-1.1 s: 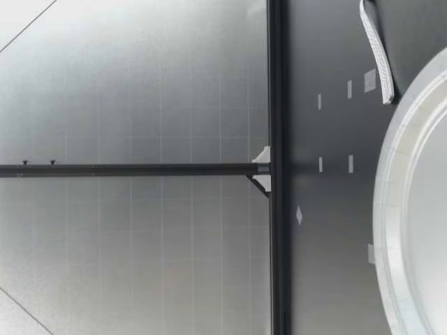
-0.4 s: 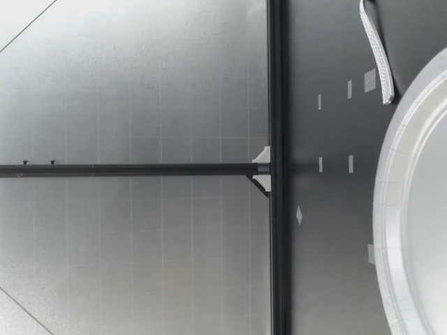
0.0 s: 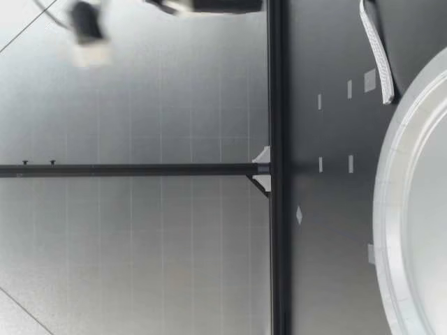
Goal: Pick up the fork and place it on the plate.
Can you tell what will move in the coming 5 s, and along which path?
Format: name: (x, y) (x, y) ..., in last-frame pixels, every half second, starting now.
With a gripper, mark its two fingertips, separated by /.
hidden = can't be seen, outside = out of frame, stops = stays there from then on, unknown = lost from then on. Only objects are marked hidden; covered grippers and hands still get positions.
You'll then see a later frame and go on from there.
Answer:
silver metal fork: (370, 29) (370, 29) (370, 29) (371, 29) (372, 33) (302, 87) (215, 155) (128, 222) (83, 260) (67, 273) (56, 281)
right gripper: (262, 5)/(279, 0) (326, 22)/(349, 3) (349, 22)/(371, 5) (361, 18)/(378, 4) (373, 11)/(381, 6) (306, 68)/(313, 64) (219, 141)/(228, 136) (132, 214)/(143, 208) (83, 256)/(96, 252) (65, 270)/(79, 268) (53, 280)/(68, 278)
left gripper: outside outside outside outside outside outside outside outside (16, 317)/(105, 311) (12, 319)/(83, 314) (8, 321)/(55, 318)

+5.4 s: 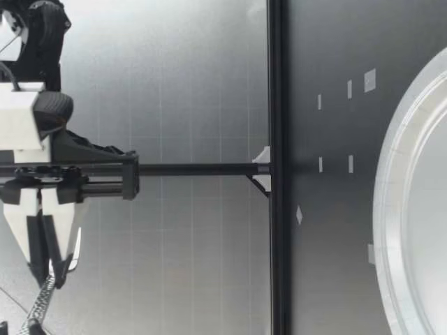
silver metal fork: (47, 288) (100, 293) (211, 313) (313, 327) (401, 333) (417, 334) stops
right gripper: (44, 287)/(59, 287) (33, 254)/(65, 259) (26, 201)/(58, 215) (30, 170)/(62, 188) (53, 170)/(83, 190) (59, 170)/(87, 190) (67, 172)/(97, 190) (23, 180)/(40, 197) (35, 180)/(21, 193) (81, 172)/(67, 185) (97, 175)/(87, 190)

